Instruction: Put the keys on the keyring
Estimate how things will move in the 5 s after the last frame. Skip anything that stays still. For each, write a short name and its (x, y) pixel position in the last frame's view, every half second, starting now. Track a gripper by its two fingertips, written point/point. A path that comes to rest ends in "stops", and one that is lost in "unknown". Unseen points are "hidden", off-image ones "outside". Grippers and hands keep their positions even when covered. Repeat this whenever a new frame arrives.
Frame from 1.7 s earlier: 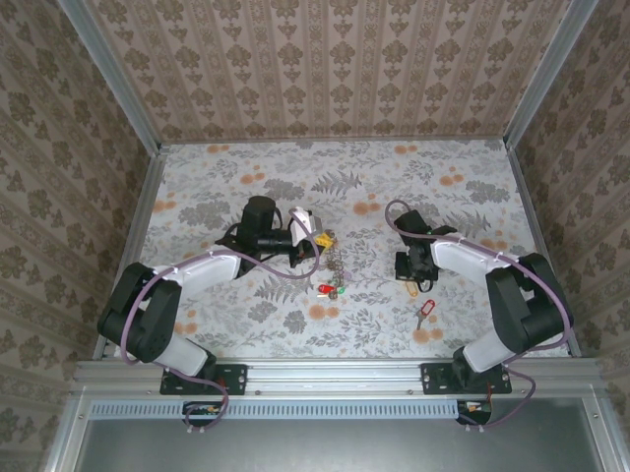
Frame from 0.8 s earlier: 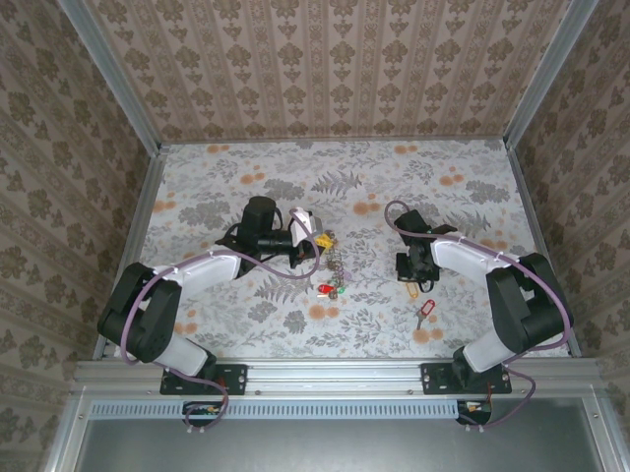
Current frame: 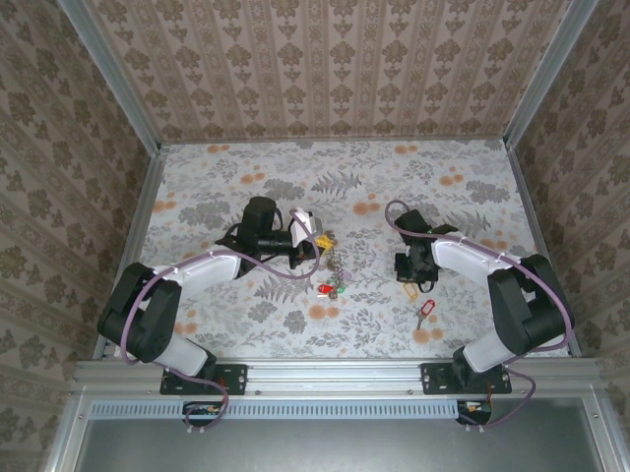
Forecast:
key with yellow tag: (408, 284) (402, 283) (398, 282) (394, 283) (392, 283) (392, 283) (392, 283) (392, 283) (392, 283) (387, 276) (377, 261)
robot's right gripper: (406, 278)/(410, 278) (398, 276)/(407, 277) (396, 279)/(397, 279) (384, 278)/(395, 280) (388, 277)/(393, 279) (387, 279)/(392, 280) (388, 278)/(391, 278) (387, 276)/(391, 277) (387, 276)/(391, 277) (388, 277)/(390, 277) (382, 254)/(383, 253)

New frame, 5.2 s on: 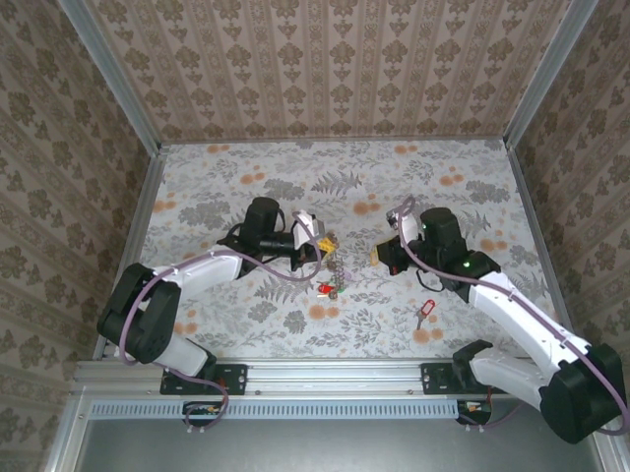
key with yellow tag: (374, 256) (357, 260) (346, 259) (345, 255) (346, 253) stops
robot's right gripper: (375, 248)/(376, 247) (356, 252)/(357, 251) (344, 253)/(344, 252) (342, 249)/(342, 248) (347, 246)/(347, 246) (351, 246)/(354, 243) (352, 248)/(357, 240) (344, 250)/(347, 243) (347, 248)/(347, 248) stops

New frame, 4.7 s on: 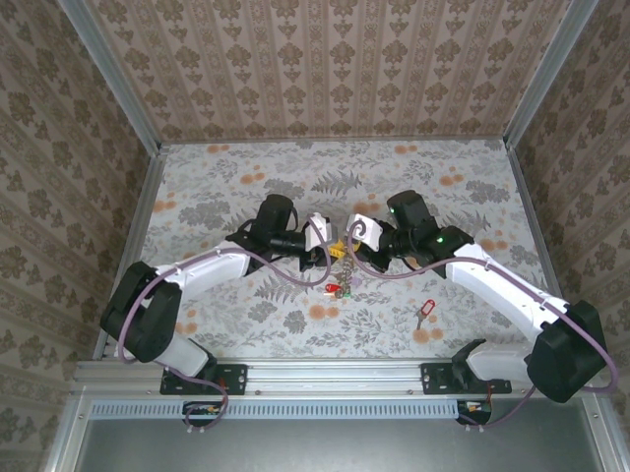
robot's left gripper: (343, 249)/(343, 255) (341, 244)/(341, 252) (342, 247)/(342, 254) (343, 246)/(343, 251) (344, 247)/(344, 247) (344, 242)/(344, 242) (343, 243)/(344, 247) stops

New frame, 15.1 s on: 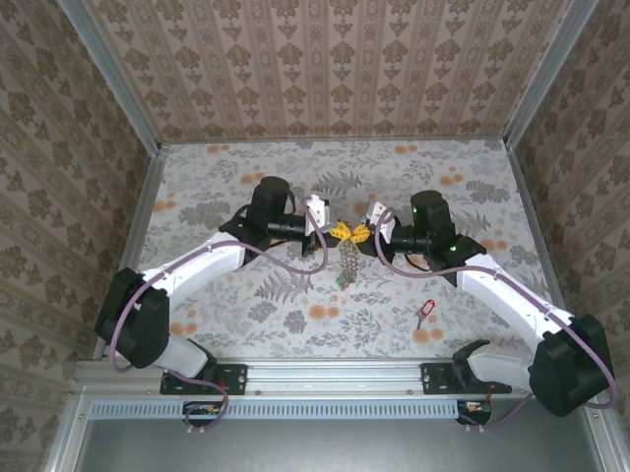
large metal keyring: (349, 254) (348, 253) (348, 254) (349, 257) (350, 251) (352, 252) (346, 258) (339, 267) (347, 283) (352, 284) (354, 283)
key with yellow tag: (353, 244) (353, 242) (354, 243) (354, 245) (355, 241) (356, 242) (350, 248) (348, 258) (376, 281) (382, 287) (383, 288)
robot's left gripper: (350, 236)/(350, 236) (348, 232)/(348, 237) (349, 236)/(349, 245) (350, 240)/(350, 240) (353, 232)/(353, 232) (352, 231)/(352, 231) (348, 241)/(348, 241) (348, 253)/(348, 253) (377, 277)/(377, 277) (376, 280)/(376, 285) (346, 261)/(348, 267)
robot's right gripper: (351, 239)/(352, 235) (352, 235)/(352, 234) (353, 240)/(353, 239) (354, 243)/(354, 241) (353, 233)/(354, 232) (360, 235)/(362, 230) (367, 234)/(370, 228) (390, 227)/(397, 224) (400, 238)/(410, 238) (390, 253)/(400, 254) (380, 270)/(391, 272)

